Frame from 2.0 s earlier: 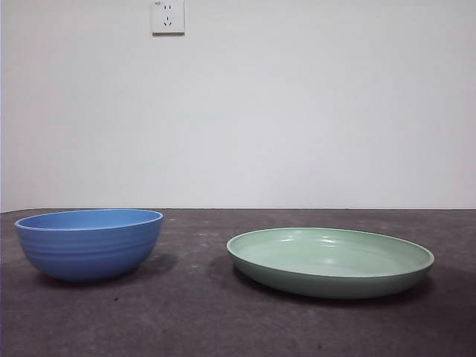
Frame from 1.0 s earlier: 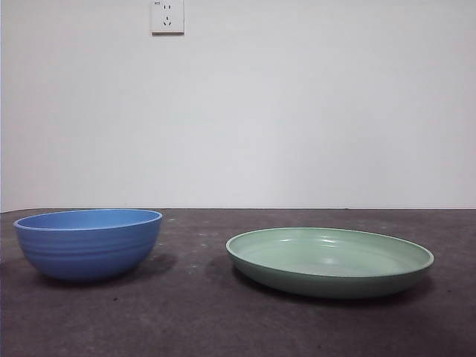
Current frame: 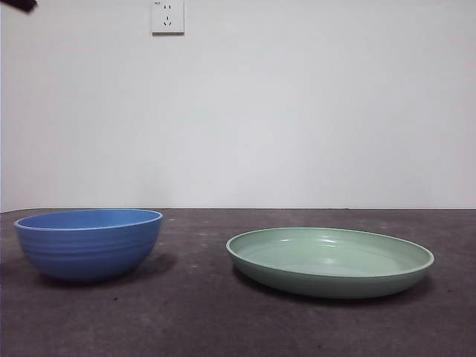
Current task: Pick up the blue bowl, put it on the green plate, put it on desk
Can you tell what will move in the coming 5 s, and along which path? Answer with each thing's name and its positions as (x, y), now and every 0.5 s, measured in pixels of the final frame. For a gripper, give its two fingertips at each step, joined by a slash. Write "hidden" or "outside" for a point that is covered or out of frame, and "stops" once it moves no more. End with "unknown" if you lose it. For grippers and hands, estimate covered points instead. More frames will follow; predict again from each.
blue bowl: (88, 245) (88, 245) (88, 245) (88, 245) (88, 245) (88, 244) (86, 243) (129, 182) (269, 147) (335, 225) (336, 238)
left gripper: (36, 4)/(31, 12) (50, 41)/(42, 49) (68, 53)/(34, 86) (81, 67)/(15, 125) (69, 150)/(0, 186) (69, 225)/(4, 244) (43, 241)/(27, 245) (81, 171)/(68, 174) (220, 139)/(210, 144) (281, 217)/(272, 219) (287, 230)/(269, 240)
right gripper: outside (449, 13)/(462, 29) (441, 0)/(472, 42) outside outside outside outside outside outside outside outside

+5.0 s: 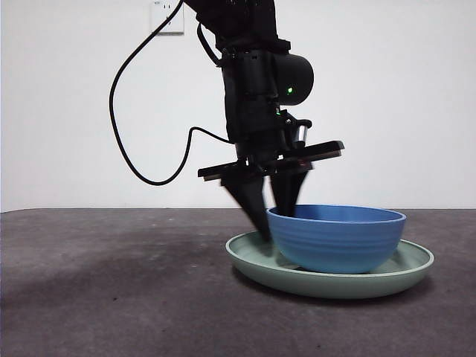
blue bowl: (336, 239) (329, 238) (329, 238) (329, 238) (329, 238) (329, 238) (329, 238) (329, 238) (329, 238) (321, 237) (321, 237)
left gripper: (287, 230)/(269, 241) (313, 146)/(246, 161) outside outside (67, 0)/(10, 7) outside outside outside outside outside outside
right gripper: outside outside outside outside outside (441, 39)/(475, 80) (435, 100)/(475, 134) (415, 190)/(475, 211) (408, 248)/(471, 263) (396, 260)/(451, 273) (391, 254)/(422, 259)

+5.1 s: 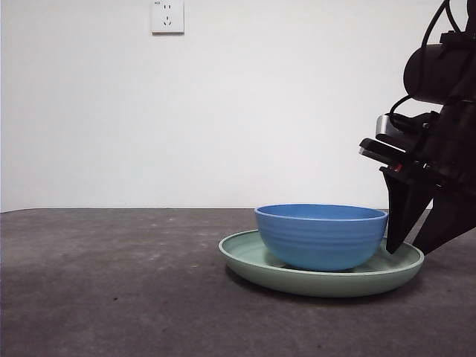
blue bowl: (321, 237) (318, 237) (298, 226) (253, 213) (227, 238) (230, 242) stops
green plate: (321, 262) (318, 263) (297, 253) (251, 242) (223, 269) stops
right gripper: (390, 253)/(416, 257) (399, 261)/(413, 262) (380, 252)/(393, 251) (337, 233)/(350, 230) (312, 259)/(328, 257) (301, 246)/(348, 265) (320, 173)/(387, 199) (378, 66)/(466, 100) outside outside outside

